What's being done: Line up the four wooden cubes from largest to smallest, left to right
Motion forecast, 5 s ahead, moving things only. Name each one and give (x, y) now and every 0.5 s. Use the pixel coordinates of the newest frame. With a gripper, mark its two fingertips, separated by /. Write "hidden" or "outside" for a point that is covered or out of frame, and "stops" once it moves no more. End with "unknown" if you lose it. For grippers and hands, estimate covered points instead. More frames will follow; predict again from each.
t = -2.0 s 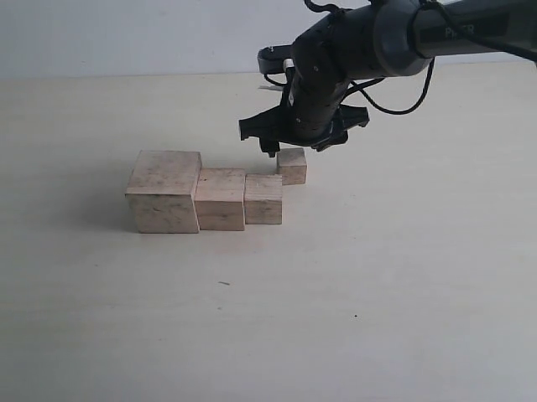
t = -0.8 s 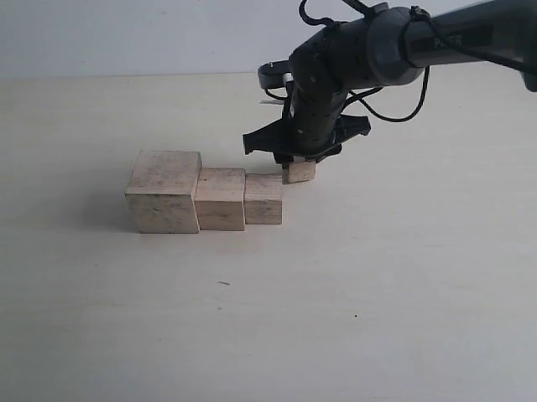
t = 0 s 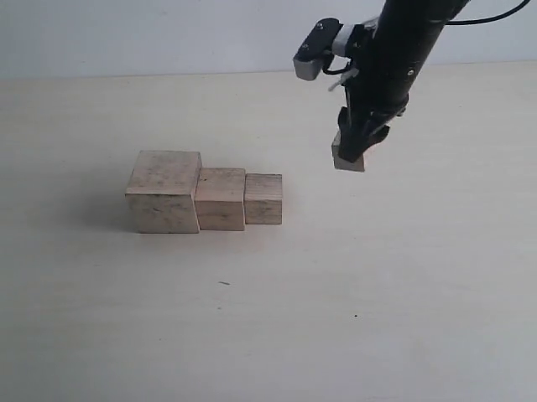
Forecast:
smallest wooden cube: (348, 153) (320, 183) (310, 200) (303, 199) (302, 199) stops
robot's right gripper: (344, 158)/(355, 135) (319, 186)/(319, 162) (310, 206)/(307, 182) (305, 208)/(303, 185) (300, 210)/(300, 180) (296, 191)/(301, 160) (336, 167)/(339, 166) (338, 193)/(338, 193) (328, 193)/(329, 193) (321, 193)/(321, 193) (325, 195)/(325, 194)

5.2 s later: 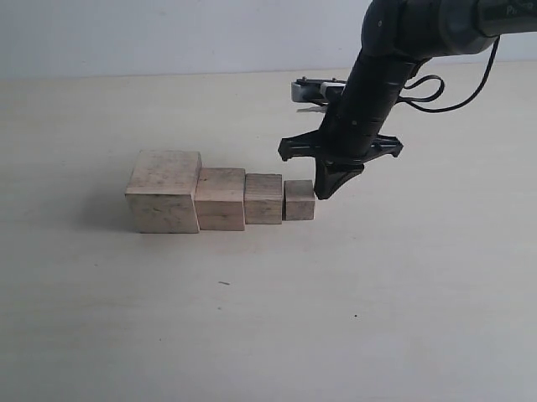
robot's right gripper: (321, 195)/(321, 195) (316, 198)/(316, 198) (330, 169)/(330, 169) (345, 43)/(345, 43) (385, 75)/(385, 75) (390, 64)/(391, 64) (390, 64)/(391, 64) (494, 1)/(494, 1) outside outside outside

